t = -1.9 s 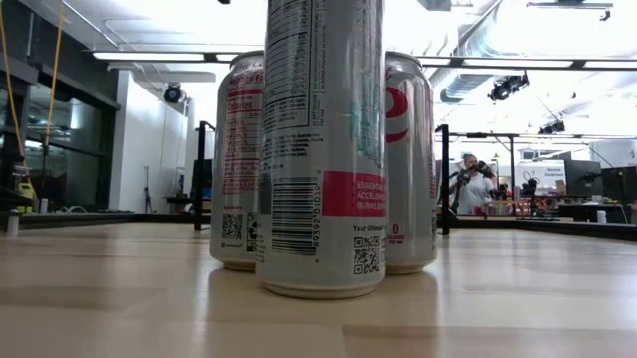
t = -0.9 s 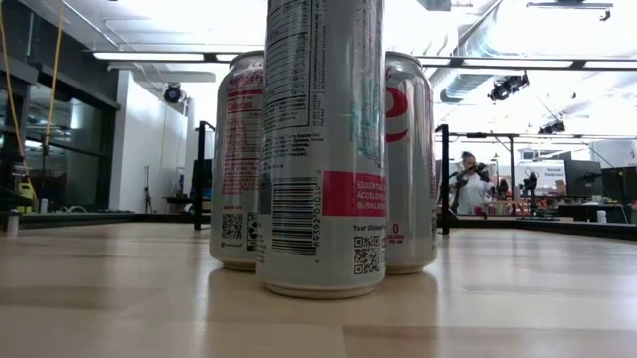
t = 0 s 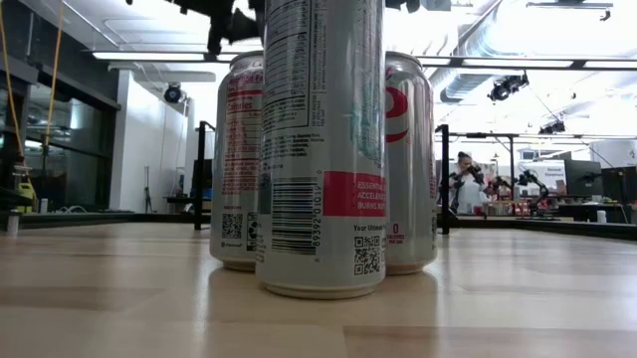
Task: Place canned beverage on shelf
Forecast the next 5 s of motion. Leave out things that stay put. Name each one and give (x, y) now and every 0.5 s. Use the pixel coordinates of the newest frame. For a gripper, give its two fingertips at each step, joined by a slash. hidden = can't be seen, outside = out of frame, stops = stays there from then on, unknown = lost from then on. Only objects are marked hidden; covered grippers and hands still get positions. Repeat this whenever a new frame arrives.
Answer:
robot's left gripper: (278, 32)/(286, 16) (269, 93)/(284, 90) (276, 129)/(293, 125) (274, 131)/(294, 130) (276, 132)/(297, 129) (274, 117)/(303, 111) (257, 30)/(278, 1) outside stops
robot's right gripper: outside/(354, 0) outside/(356, 2) outside/(356, 3) outside/(356, 3) outside/(356, 4) outside/(356, 4) outside/(358, 12) (294, 42)/(321, 69) (272, 91)/(305, 107) (269, 112)/(305, 121) (261, 124)/(300, 132)

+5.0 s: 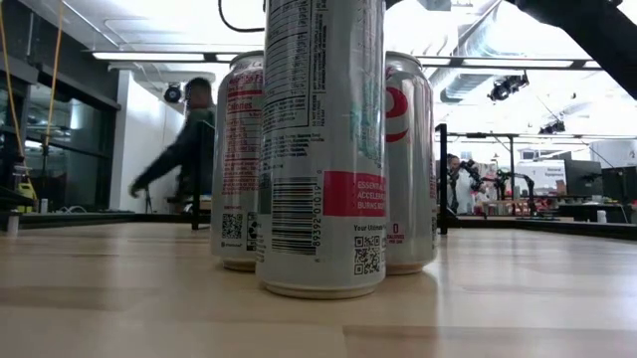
robot's right gripper: (261, 124)/(300, 132) (269, 126)/(292, 130) (266, 120)/(277, 126) (282, 104)/(286, 114) (270, 123)/(275, 131) (267, 121)/(276, 133) (284, 97)/(294, 110) (290, 31)/(303, 61) (270, 6)/(285, 42) (269, 46)/(298, 73) (259, 49)/(291, 81)

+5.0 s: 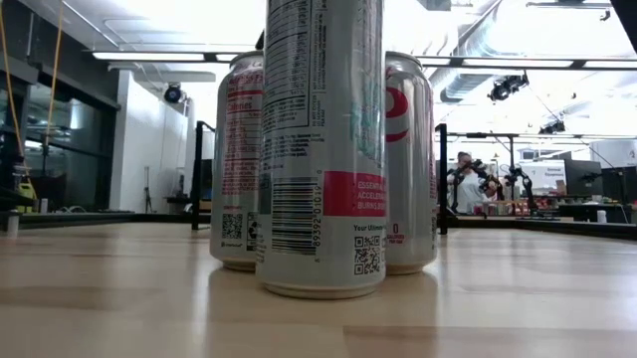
robot's right gripper: (259, 49)/(291, 81) (258, 98)/(298, 111) (244, 115)/(286, 123) (250, 121)/(290, 130) (255, 130)/(288, 138) (258, 134)/(278, 135) (255, 107)/(265, 117) (247, 120)/(258, 128) (251, 130)/(265, 138) (252, 131)/(266, 139) (251, 133)/(269, 143)

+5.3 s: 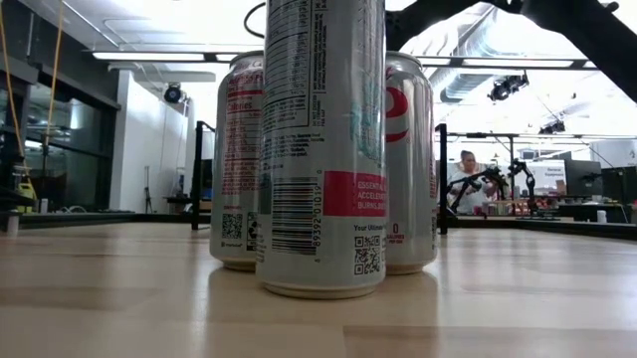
robot's right gripper: (251, 130)/(271, 140) (248, 99)/(265, 111) (273, 65)/(277, 90) (316, 54)/(308, 89) (348, 60)/(346, 95) outside outside/(305, 15) (266, 96)/(305, 113) (254, 111)/(294, 121) (255, 115)/(293, 129) (262, 121)/(285, 128)

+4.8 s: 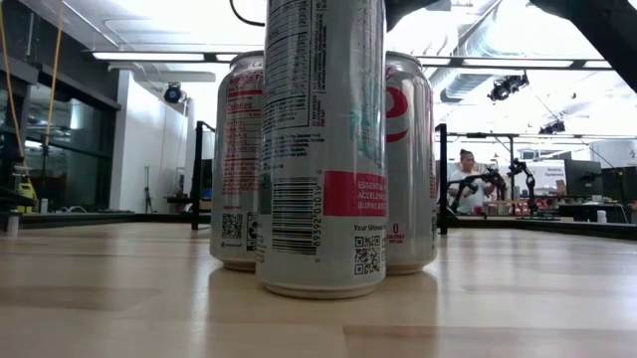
robot's right gripper: (258, 119)/(290, 130) (246, 118)/(265, 125) (249, 118)/(264, 128) (249, 118)/(268, 129) (250, 118)/(268, 129) (245, 115)/(267, 129) (248, 108)/(271, 123) (291, 85)/(313, 103) (282, 86)/(302, 100) (289, 107)/(305, 113) (284, 141)/(285, 142)

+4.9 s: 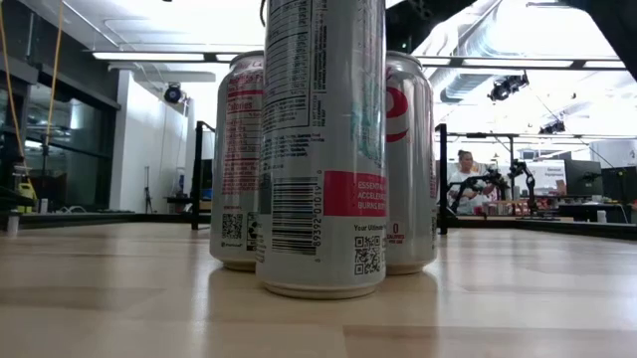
robot's right gripper: (284, 136)/(285, 136) (281, 147)/(281, 147) (271, 147)/(271, 147) (265, 140)/(265, 140) (264, 134)/(264, 134) (265, 128)/(265, 128) (322, 121)/(322, 121) (358, 75)/(358, 75) (253, 132)/(253, 132) (256, 146)/(256, 146) (252, 137)/(252, 137)

